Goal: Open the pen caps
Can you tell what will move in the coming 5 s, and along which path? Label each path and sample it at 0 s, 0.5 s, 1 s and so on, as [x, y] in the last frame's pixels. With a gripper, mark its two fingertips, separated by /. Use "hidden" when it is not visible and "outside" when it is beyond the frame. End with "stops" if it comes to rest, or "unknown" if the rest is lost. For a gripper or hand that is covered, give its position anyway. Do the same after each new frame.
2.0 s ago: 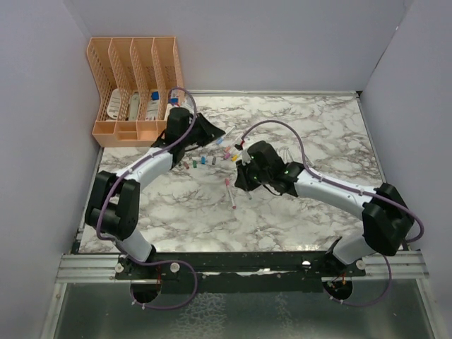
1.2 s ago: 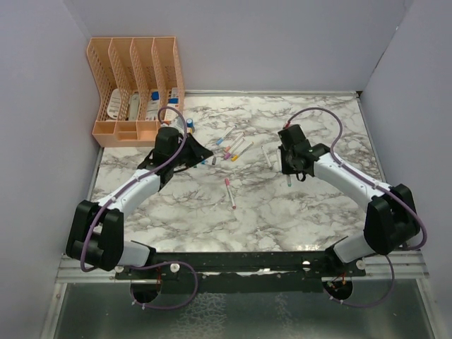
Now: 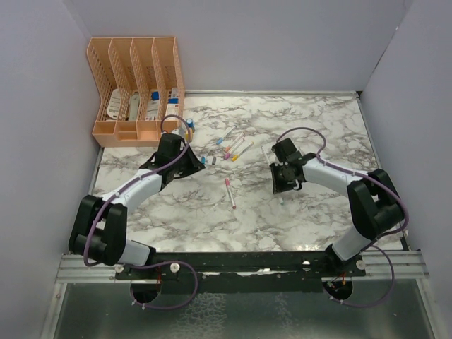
white pen with pink tip: [230, 194] [230, 194] [230, 194] [230, 194] [230, 194] [229, 192] [229, 176] stops
pink pen cap: [227, 182] [227, 182] [227, 182] hidden hidden [222, 182] [223, 164] [222, 167] [221, 168] [220, 168] hidden
robot's left gripper: [202, 167]/[204, 166] [194, 178]/[196, 177] [186, 185]/[191, 183] [178, 184]/[192, 179] [174, 164]/[191, 157] [178, 159]/[195, 152] [211, 166]/[224, 159] [220, 165]/[229, 160] [223, 163]/[226, 162] [224, 162]/[225, 162] [226, 157]/[227, 156]
robot's right gripper: [274, 191]/[277, 191] [267, 188]/[279, 186] [235, 179]/[247, 173] [228, 189]/[239, 184] [223, 193]/[229, 189] [228, 191]/[229, 191] [225, 170]/[225, 170] [223, 172]/[224, 172] [222, 173]/[223, 173] [221, 174]/[222, 173] [215, 177]/[223, 172]

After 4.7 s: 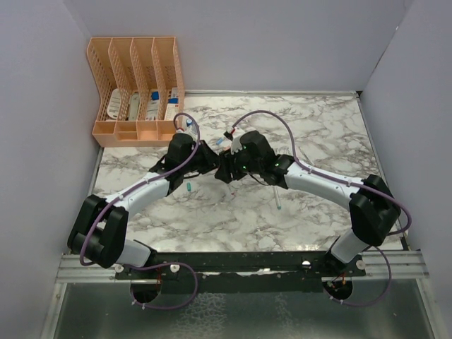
white pen with pink tip: [225, 181] [228, 177] [230, 172] [251, 168] [271, 165] [280, 167] [275, 180] [273, 189] [268, 194] stops
pink pen cap: hidden hidden [225, 160] hidden hidden hidden [177, 186] stops
robot's left gripper: [225, 162]/[226, 161] [227, 155]/[228, 154] [227, 153]/[228, 152] [216, 129]/[217, 128] [188, 162]/[190, 162] [179, 179]/[180, 179] [176, 185]/[178, 184] [174, 183]/[181, 181] [172, 173]/[180, 170] [170, 162]/[179, 159] [176, 161]/[188, 156]
robot's right gripper: [216, 176]/[224, 171] [219, 175]/[222, 173] [222, 174]/[224, 173] [240, 189]/[242, 188] [266, 164]/[268, 164] [277, 166]/[279, 165] [270, 180]/[272, 180] [267, 191]/[269, 190] [265, 193]/[270, 192] [253, 174]/[269, 170] [236, 139]/[256, 131]

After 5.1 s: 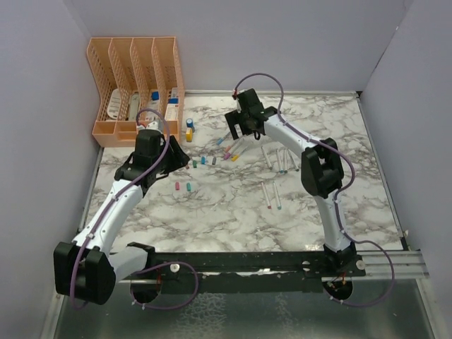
white pen with blue tip: [226, 135] [226, 135] [226, 135] [226, 135] [226, 135] [226, 136] [228, 141] [234, 148] [237, 154] [238, 159] [234, 162]
light blue pen cap: [220, 141] [220, 141] [220, 141] [220, 141] [220, 141] [220, 141] [220, 144] [224, 149] [228, 149] [232, 149] hidden
white pen with salmon cap: [234, 142] [234, 142] [234, 142] [234, 142] [234, 142] [235, 142] [235, 144] [236, 151] [238, 156] [236, 162] [231, 165]
white pen with purple cap: [234, 148] [234, 148] [234, 148] [234, 148] [234, 148] [234, 148] [235, 149] [235, 154] [236, 158] [233, 163] [228, 164]
white pen with yellow cap: [242, 151] [242, 151] [242, 151] [242, 151] [242, 151] [242, 151] [242, 151] [244, 156] [243, 163] [236, 171] [226, 174]
robot's right gripper: [235, 135]/[255, 127] [236, 128]/[256, 119] [233, 124]/[253, 116] [229, 123]/[248, 114] [228, 125]/[247, 116] [228, 127]/[247, 118] [233, 134]/[252, 125] [240, 143]/[259, 133] [248, 152]/[267, 143] [246, 165]/[265, 154] [240, 170]/[258, 159]

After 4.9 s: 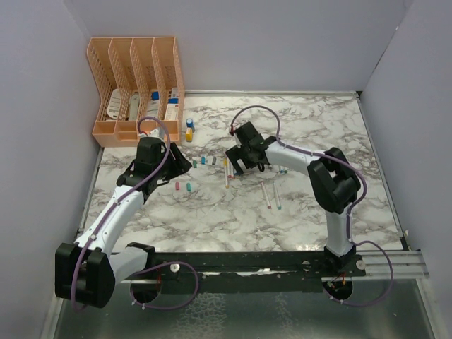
white pen with blue tip: [234, 162] [234, 162] [234, 162] [234, 162] [235, 162] [237, 162] [239, 160] [239, 150] [237, 158] stops
light blue pen cap: hidden hidden hidden hidden hidden hidden [233, 150] [234, 140] [231, 148] hidden hidden
robot's left gripper: [179, 169]/[190, 164] [180, 167]/[191, 162] [181, 168]/[192, 163] [182, 168]/[192, 164] [182, 168]/[192, 164] [182, 168]/[193, 163] [188, 163]/[197, 158] [210, 152]/[219, 147] [222, 148]/[230, 144] [224, 150]/[232, 145] [226, 147]/[231, 145]
robot's right gripper: [239, 170]/[258, 158] [237, 157]/[258, 147] [236, 160]/[257, 152] [235, 167]/[254, 158] [234, 167]/[251, 160] [237, 167]/[245, 164] [242, 168]/[242, 168] [242, 156]/[243, 156] [239, 164]/[240, 163] [234, 162]/[235, 162] [233, 164]/[234, 163]

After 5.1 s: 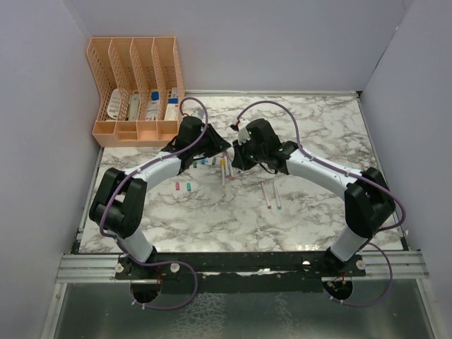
white pen with blue tip: [234, 159] [233, 160] [232, 162] [233, 163] [237, 165] [249, 180] [253, 173] [255, 172] [256, 157] stops
robot's left gripper: [227, 147]/[230, 145] [228, 146]/[230, 145] [232, 147]/[234, 146] [232, 149]/[234, 148] [235, 144]/[236, 143] [219, 142]/[221, 141] [201, 170]/[204, 170] [197, 180]/[200, 179] [195, 181]/[201, 180] [194, 172]/[200, 171] [193, 172]/[199, 170]
robot's right gripper: [233, 164]/[234, 164] [227, 168]/[238, 161] [223, 165]/[232, 160] [226, 164]/[227, 163] [231, 162]/[232, 161] [242, 179]/[243, 178] [248, 174]/[250, 173] [250, 177]/[252, 176] [252, 157]/[254, 157] [254, 154]/[256, 153] [249, 155]/[260, 151]

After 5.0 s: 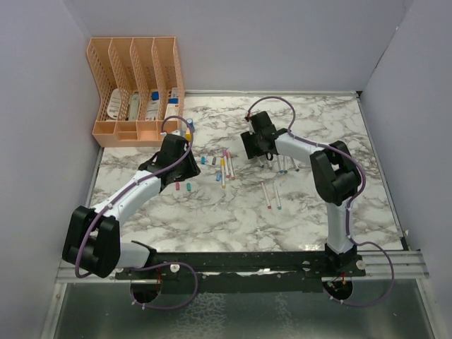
white pen with salmon cap: [231, 165] [231, 165] [231, 165] [231, 165] [231, 165] [234, 166] [236, 166] [239, 167] [241, 164] [241, 166] [238, 169]
robot's left gripper: [193, 172]/[199, 170] [193, 171]/[199, 169] [193, 168]/[199, 167] [194, 167]/[200, 166] [194, 168]/[200, 166] [195, 168]/[201, 167] [200, 159]/[206, 158] [206, 163]/[211, 161] [209, 161]/[214, 159] [212, 159]/[220, 154] [218, 159]/[227, 154]
robot's right gripper: [249, 155]/[261, 151] [236, 151]/[250, 146] [230, 158]/[242, 152] [231, 163]/[241, 158] [229, 167]/[239, 163] [232, 168]/[237, 165] [235, 168]/[236, 168] [242, 169]/[243, 168] [242, 170]/[244, 169] [237, 170]/[239, 169] [232, 171]/[233, 171]

